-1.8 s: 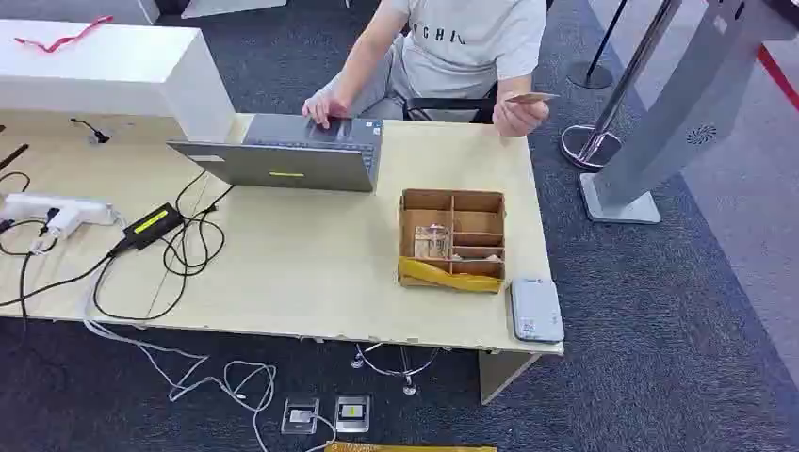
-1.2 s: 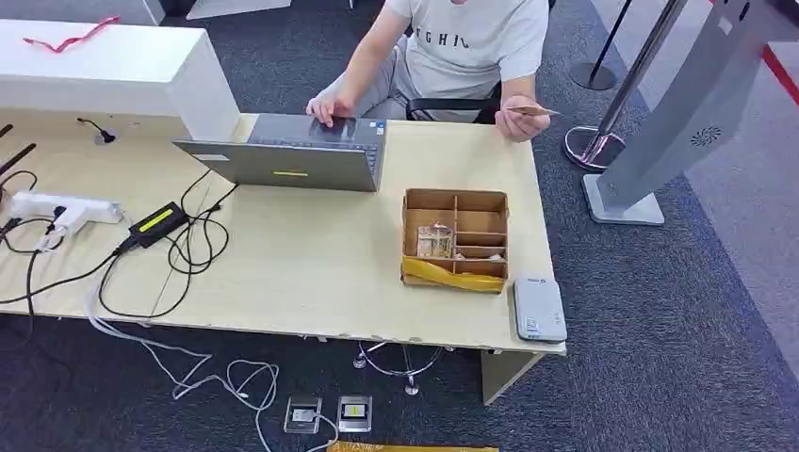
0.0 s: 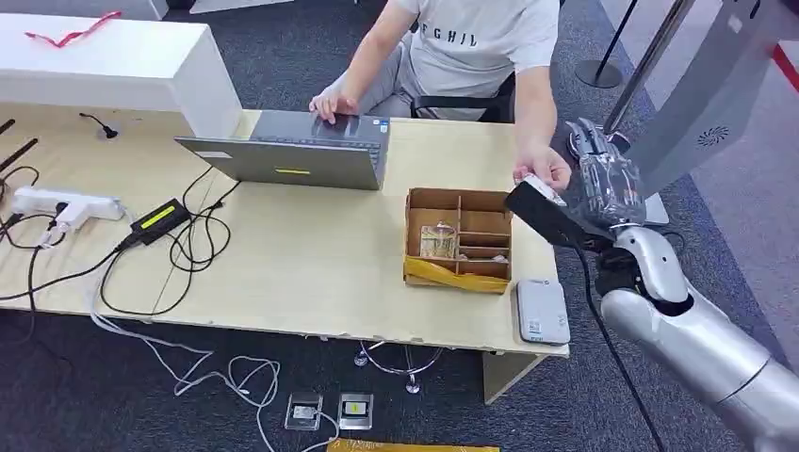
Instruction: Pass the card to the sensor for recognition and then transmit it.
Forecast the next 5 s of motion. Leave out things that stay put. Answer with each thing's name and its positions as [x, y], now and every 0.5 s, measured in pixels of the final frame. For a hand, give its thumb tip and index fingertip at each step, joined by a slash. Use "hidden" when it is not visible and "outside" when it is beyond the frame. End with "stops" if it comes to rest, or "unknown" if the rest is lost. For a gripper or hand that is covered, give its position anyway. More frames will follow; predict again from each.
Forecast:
yellow printed card: [543, 187] [553, 196] [563, 191] [566, 231] [562, 256] [557, 281] [555, 296] [564, 254] [573, 156] [540, 155] [501, 139]
human hand on the right: [544, 181]/[524, 182] [549, 189]/[529, 186] [556, 160]/[538, 169] [439, 105]/[434, 116] [433, 107]/[429, 118] [426, 108]/[424, 120] [424, 107]/[421, 119] [454, 101]/[449, 119] [524, 125]/[519, 166] [510, 139]/[498, 179] [486, 133]/[478, 148]
robot hand: [558, 197]/[572, 126] [553, 204]/[554, 159] [556, 199]/[559, 177] [562, 237]/[562, 218] [559, 263]/[558, 244] [556, 288]/[554, 269] [555, 304]/[554, 286] [569, 262]/[568, 246] [579, 163]/[569, 149] [546, 167]/[544, 147] [533, 179]/[557, 137]

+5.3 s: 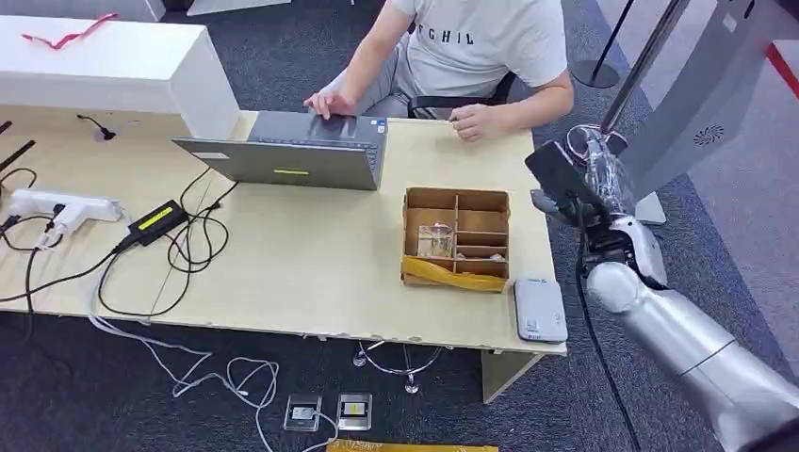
yellow printed card: [459, 120] [438, 143] stops
human hand on the right: [454, 114]/[451, 120] [440, 121]/[438, 137] [431, 123]/[426, 138] [427, 124]/[420, 138] [428, 124]/[420, 138] [429, 123]/[421, 138] [430, 122]/[423, 135] stops
robot hand: [534, 194]/[576, 130] [570, 204]/[596, 124] [531, 254]/[551, 182] [495, 291]/[512, 225] [489, 294]/[506, 224] [483, 295]/[500, 222] [478, 291]/[492, 220] [473, 289]/[483, 220] [469, 288]/[475, 220] [465, 286]/[467, 220] [471, 282]/[474, 217]

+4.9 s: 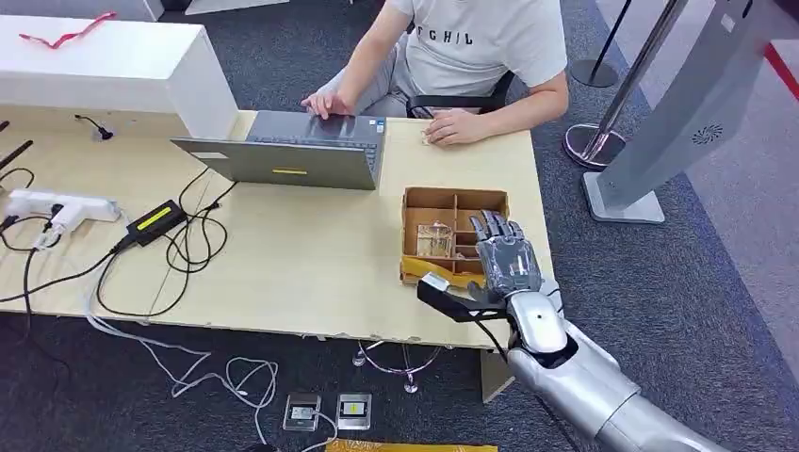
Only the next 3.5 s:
grey-brown card: [478, 260] [478, 260] [478, 260] [476, 257] [476, 238] [481, 190] [489, 156] [497, 151]
human hand on the right: [432, 119]/[424, 132] [432, 117]/[426, 132] [432, 117]/[426, 132] [432, 117]/[426, 132] [433, 115]/[427, 130] [441, 115]/[434, 124] [477, 118]/[468, 115] [486, 135]/[481, 175]
robot hand: [471, 283]/[473, 218] [474, 275]/[478, 212] [476, 267]/[479, 236] [477, 263]/[477, 247] [477, 245]/[477, 226] [484, 199]/[483, 177] [495, 164]/[491, 143] [502, 160]/[498, 140]

